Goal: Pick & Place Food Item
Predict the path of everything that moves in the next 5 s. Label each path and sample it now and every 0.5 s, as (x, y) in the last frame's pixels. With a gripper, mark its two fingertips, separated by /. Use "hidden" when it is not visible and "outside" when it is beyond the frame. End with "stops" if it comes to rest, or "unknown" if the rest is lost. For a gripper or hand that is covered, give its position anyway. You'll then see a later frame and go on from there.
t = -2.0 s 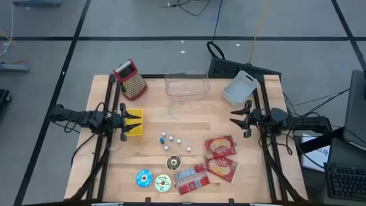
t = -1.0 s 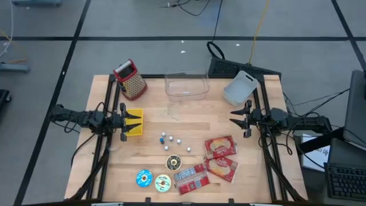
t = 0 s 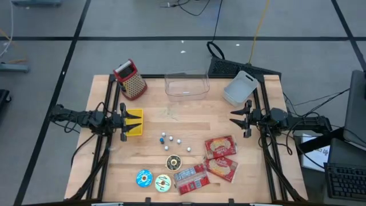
robot's left gripper: (141, 118)/(142, 124) (141, 118)/(142, 124) (141, 118)/(142, 124) (141, 118)/(142, 124) (140, 117)/(139, 122) (138, 116)/(137, 120) (151, 127)/(148, 135) (150, 155)/(150, 163) (142, 164)/(144, 172) stops

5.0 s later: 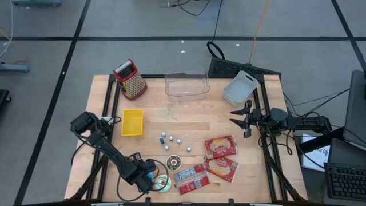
blue frosted donut: (145, 177) (145, 172) (141, 152) (134, 128) (131, 118) stops
robot's left gripper: (141, 167)/(143, 175) (141, 168)/(143, 173) (139, 140)/(143, 143) (128, 117)/(132, 119) (123, 118)/(128, 119) (125, 120)/(129, 121) (123, 120)/(130, 122) (121, 119)/(132, 122) (135, 113)/(145, 119) (154, 125)/(160, 134) (165, 148)/(168, 157)

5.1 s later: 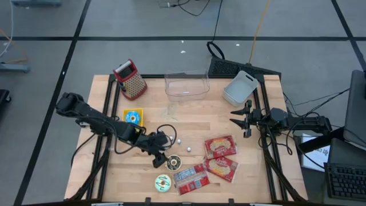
mint green frosted donut: (163, 183) (163, 183) (163, 183) (163, 183) (163, 182) (163, 182) (163, 181) (163, 182) (162, 182) (160, 183) (154, 169)
robot's left gripper: (166, 151)/(169, 160) (169, 176)/(167, 187) (162, 176)/(162, 189) (160, 169)/(160, 181) (158, 165)/(159, 176) (165, 168)/(165, 180) (165, 170)/(164, 181) (165, 173)/(165, 179) (164, 176)/(164, 181) (162, 178)/(162, 183) (157, 162)/(157, 167)

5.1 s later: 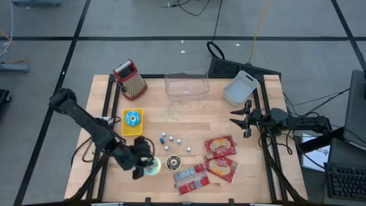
mint green frosted donut: (152, 166) (145, 149) (137, 132) (132, 119) (132, 122) (132, 125) stops
robot's left gripper: (154, 158)/(154, 164) (137, 130)/(140, 134) (125, 118)/(130, 120) (123, 116)/(128, 117) (123, 118)/(127, 120) (123, 120)/(127, 122) (123, 121)/(128, 123) (126, 122)/(134, 126) (120, 122)/(128, 127) (121, 121)/(129, 126) (122, 120)/(130, 124)

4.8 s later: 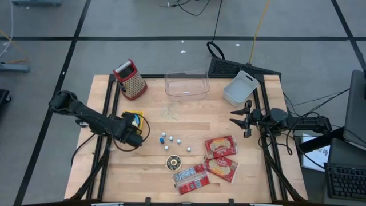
robot's left gripper: (121, 121)/(129, 126) (123, 119)/(132, 123) (125, 121)/(134, 124) (130, 117)/(139, 122) (162, 134)/(166, 144) (173, 160)/(172, 172) (175, 156)/(177, 167) (174, 154)/(177, 164) stops

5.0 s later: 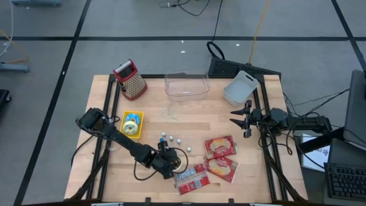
chocolate sprinkled donut: (174, 163) (174, 163) (173, 163) (168, 159) (155, 145) (142, 130) (135, 129) (131, 130) stops
robot's left gripper: (174, 156)/(175, 163) (174, 157)/(175, 162) (174, 157)/(175, 162) (170, 154)/(171, 159) (145, 130)/(150, 133) (133, 121)/(138, 124) (128, 124)/(133, 126) (116, 125)/(122, 127) (117, 127)/(123, 129) (120, 126)/(130, 130) (121, 125)/(131, 129)

